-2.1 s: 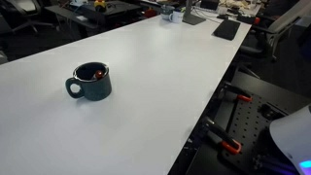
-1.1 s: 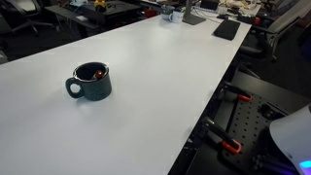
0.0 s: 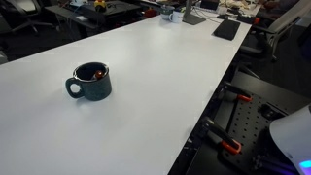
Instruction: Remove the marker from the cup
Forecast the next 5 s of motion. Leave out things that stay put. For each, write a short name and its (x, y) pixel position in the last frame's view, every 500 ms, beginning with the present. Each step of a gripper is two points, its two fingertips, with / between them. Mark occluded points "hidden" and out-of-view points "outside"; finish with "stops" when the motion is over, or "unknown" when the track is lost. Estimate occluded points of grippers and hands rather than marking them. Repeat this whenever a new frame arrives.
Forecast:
gripper: outside outside outside (153, 3)/(116, 13) (122, 17)/(83, 29) (122, 18)/(83, 30) (112, 37)/(77, 50) (90, 45)/(54, 56) (93, 46)/(59, 57) (106, 46)/(76, 60) (107, 46)/(77, 61)

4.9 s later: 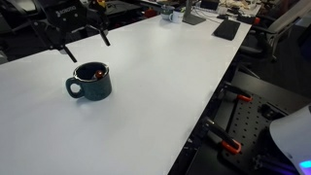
dark teal mug: (91, 82) (91, 82) (91, 82) (91, 82) (91, 82) (93, 80) (95, 77) (96, 75) stops
brown Expo marker: (95, 81) (95, 81) (95, 81) (95, 81) (95, 81) hidden hidden (100, 76) (97, 75) stops
gripper: (107, 46)/(77, 61) (109, 55)/(81, 70) (110, 58)/(83, 73) (112, 59)/(85, 75) (114, 61)/(90, 75) (113, 67)/(97, 76) (109, 71)/(104, 74) (106, 73)/(106, 73) (108, 69)/(98, 75) (107, 57)/(81, 71) (109, 56)/(83, 70)

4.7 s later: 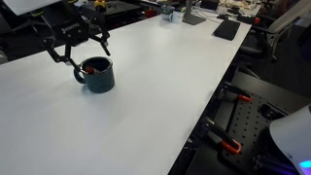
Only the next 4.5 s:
brown Expo marker: (97, 74) (97, 75) (101, 74) (103, 74) (97, 67) (81, 57) (69, 57) (57, 57) (75, 73) (93, 84)
gripper: (107, 56)/(81, 70) (111, 56)/(86, 70) (109, 64)/(94, 72) (105, 68)/(100, 70) (103, 66)/(98, 69) (71, 30)/(64, 32) (44, 7)/(35, 8) (40, 33)/(30, 35) (72, 62)/(64, 65) (95, 78)/(89, 81)

